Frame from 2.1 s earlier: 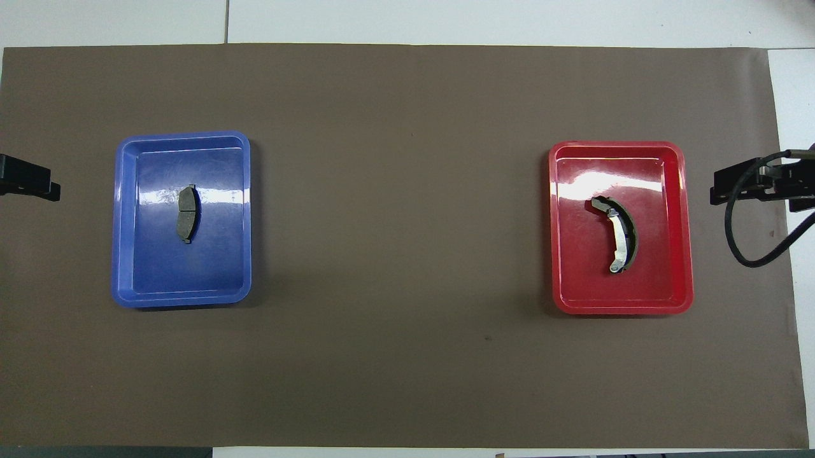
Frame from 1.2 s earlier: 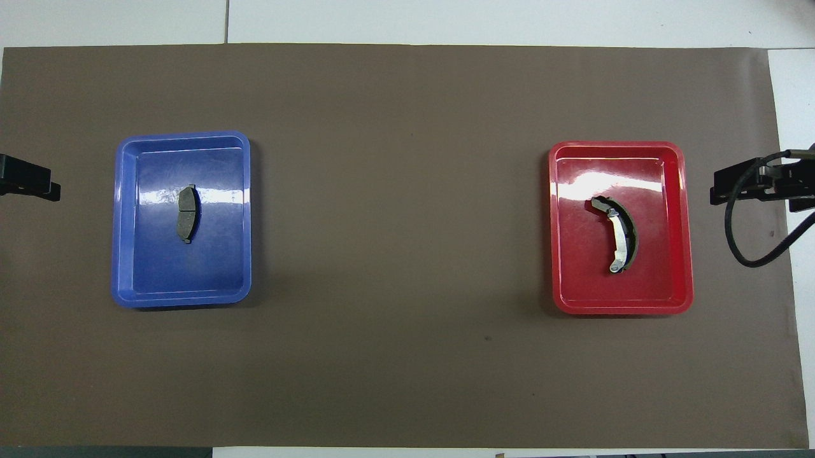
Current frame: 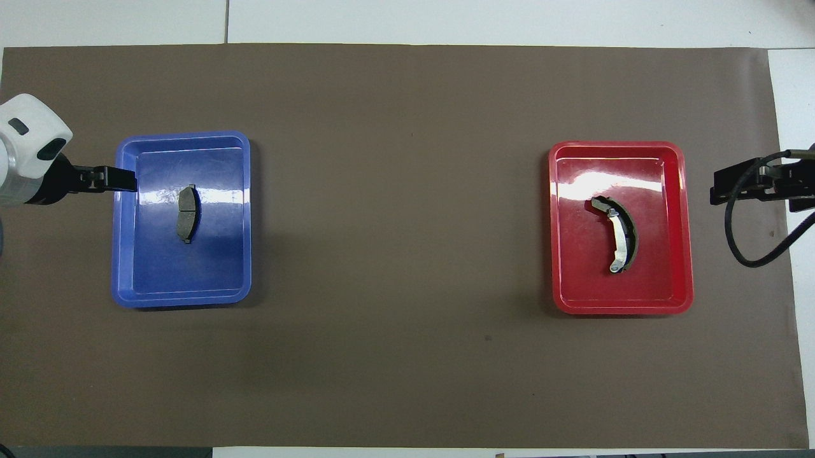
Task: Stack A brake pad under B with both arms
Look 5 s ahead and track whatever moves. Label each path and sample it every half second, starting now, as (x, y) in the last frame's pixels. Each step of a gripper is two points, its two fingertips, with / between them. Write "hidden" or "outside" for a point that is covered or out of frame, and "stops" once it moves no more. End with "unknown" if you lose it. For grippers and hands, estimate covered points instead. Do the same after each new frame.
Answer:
small dark brake pad: (187, 214) (187, 214) (187, 214) (186, 215) (190, 214) (251, 197) (339, 210) (380, 219) stops
curved silver and black brake shoe: (618, 233) (618, 233) (618, 233) (618, 233) (618, 233) (618, 233) (618, 233) (618, 233) (618, 233) (618, 233) (591, 226)
robot's left gripper: (125, 182)/(68, 184) (169, 186)/(119, 187) (192, 200)/(147, 200) (196, 209)/(166, 208) (185, 212)/(166, 212) (258, 189)/(238, 191) (361, 203)/(343, 206) (395, 212)/(371, 215) (378, 191)/(333, 198) (244, 162)/(193, 172) (116, 169)/(57, 178)
robot's right gripper: (793, 202)/(718, 195) (793, 202)/(718, 195) (793, 202)/(718, 195) (793, 202)/(718, 195) (793, 202)/(718, 195) (755, 194)/(688, 188) (673, 197)/(622, 197) (644, 221)/(599, 224) (641, 230)/(598, 233) (638, 235)/(600, 238) (633, 232)/(604, 234)

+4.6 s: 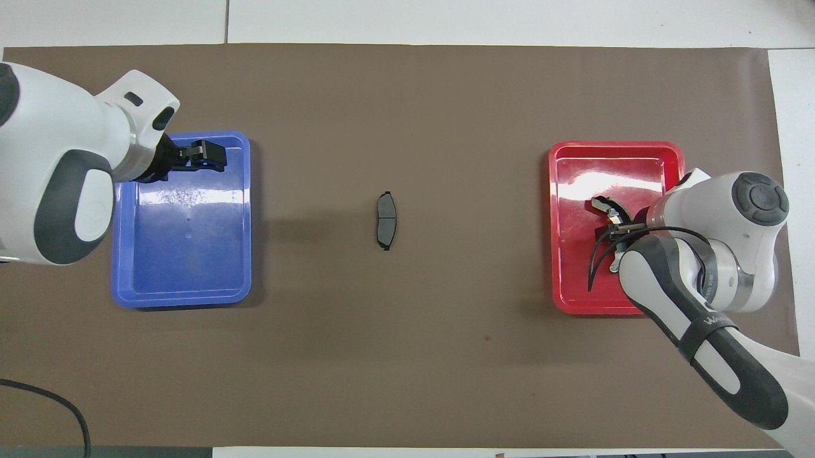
curved silver and black brake shoe: (618, 233) (584, 224) (551, 215) (491, 214) (405, 224) hidden hidden hidden hidden hidden hidden
robot's left gripper: (220, 161)/(168, 171) (94, 172)/(33, 180) (47, 181)/outside (49, 183)/outside (47, 186)/outside (47, 199)/outside (46, 201)/outside stops
robot's right gripper: (637, 234)/(601, 237) (629, 231)/(607, 232) (600, 213)/(579, 213) (503, 214)/(481, 212) (429, 222)/(409, 219) (409, 222)/(388, 220) (406, 221)/(387, 219) (403, 223)/(383, 221) (402, 222)/(383, 220) (410, 223)/(375, 219) (432, 202)/(386, 196)

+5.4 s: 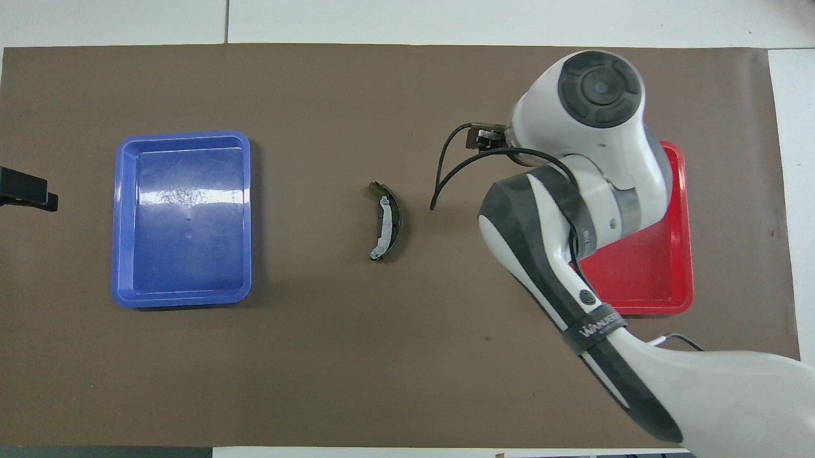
robot's right gripper: (534, 156)/(482, 147) (660, 163)/(600, 153) (753, 191)/(687, 181) (806, 202)/(731, 195) (805, 205)/(729, 200) (811, 200)/(734, 198) (807, 201)/(732, 199) stops

